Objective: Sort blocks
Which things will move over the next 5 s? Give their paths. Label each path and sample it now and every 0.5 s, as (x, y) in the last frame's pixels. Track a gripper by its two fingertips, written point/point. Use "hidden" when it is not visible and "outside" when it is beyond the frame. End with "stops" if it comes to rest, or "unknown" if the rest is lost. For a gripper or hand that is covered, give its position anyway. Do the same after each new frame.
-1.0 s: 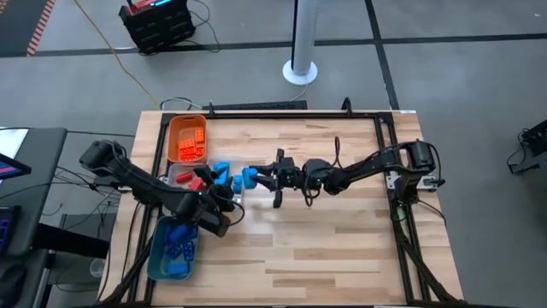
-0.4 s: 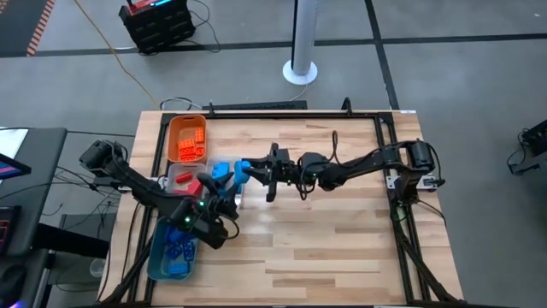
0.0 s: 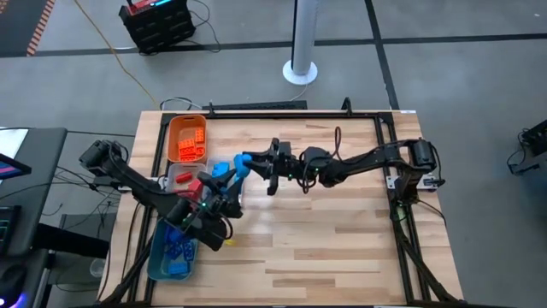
light blue block: (242, 165) (245, 159) (244, 162) (241, 170) (237, 178) (226, 187) hidden (233, 169) stops
robot's left gripper: (238, 170)/(243, 178) (242, 155)/(247, 163) (244, 158)/(246, 163) (243, 163)/(243, 163) (241, 172)/(241, 172) (220, 184)/(220, 184) (222, 174)/(222, 174) (223, 170)/(224, 179) (221, 164)/(224, 174) (213, 157)/(216, 166) (202, 155)/(204, 164)
robot's right gripper: (245, 161)/(245, 157) (247, 155)/(248, 152) (247, 156)/(247, 153) (247, 158)/(247, 152) (247, 157)/(247, 149) (249, 162)/(249, 154) (249, 172)/(249, 163) (253, 181)/(252, 171) (291, 170)/(291, 156) (325, 171)/(324, 157) (348, 163)/(348, 150)

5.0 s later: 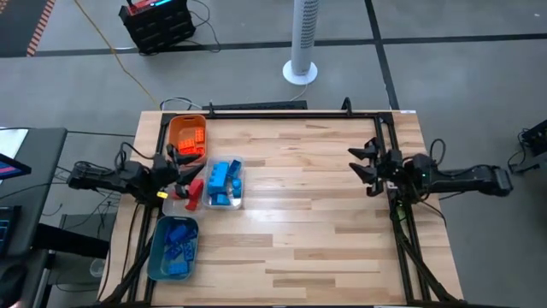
robot's left gripper: (202, 155)/(204, 164) (208, 168)/(209, 177) (213, 183)/(212, 193) (214, 190)/(213, 200) stops
robot's right gripper: (348, 163)/(348, 150) (355, 170)/(355, 156) (349, 187)/(347, 175) (346, 192)/(344, 181) (345, 196)/(343, 185) stops

